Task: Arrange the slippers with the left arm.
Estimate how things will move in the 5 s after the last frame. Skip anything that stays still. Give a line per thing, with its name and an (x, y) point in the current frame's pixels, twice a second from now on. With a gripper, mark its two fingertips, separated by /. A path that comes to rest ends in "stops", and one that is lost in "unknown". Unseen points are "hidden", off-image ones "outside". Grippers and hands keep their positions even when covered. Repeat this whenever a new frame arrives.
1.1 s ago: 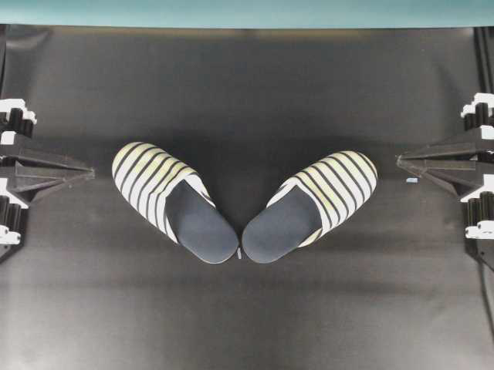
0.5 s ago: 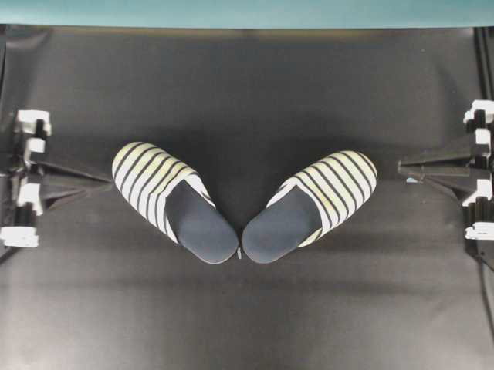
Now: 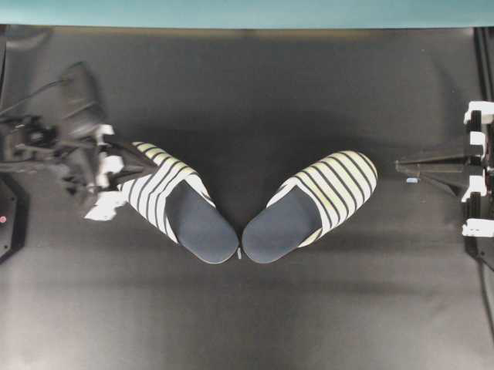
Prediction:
striped slipper: (174, 202) (174, 202) (174, 201) (176, 197) (191, 187) (210, 191) (216, 193) (214, 193) stops
striped slipper: (311, 207) (311, 207) (311, 207) (311, 207) (311, 207) (311, 207) (311, 207) (311, 207) (311, 207) (311, 207) (304, 199)
left gripper: (157, 166)/(156, 170) (155, 152)/(168, 182) (150, 155)/(168, 182) (158, 154)/(167, 174) (184, 143)/(184, 165) (207, 147)/(204, 169) (226, 152)/(218, 180) (242, 156)/(227, 193) (259, 161)/(238, 207) (299, 169)/(274, 209) (305, 163)/(284, 198)

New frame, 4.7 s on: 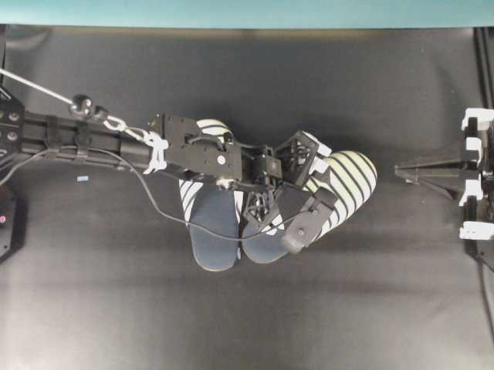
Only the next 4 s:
striped slipper: (311, 207) (300, 195) (288, 184) (277, 173) (277, 182) (276, 190) stops
left gripper: (313, 171)/(287, 210) (300, 158)/(282, 191) (287, 145)/(277, 173) (273, 133)/(272, 155) (273, 139)/(271, 166) (274, 143)/(271, 178) (274, 136)/(269, 191) (248, 148)/(244, 203) (211, 156)/(208, 209)

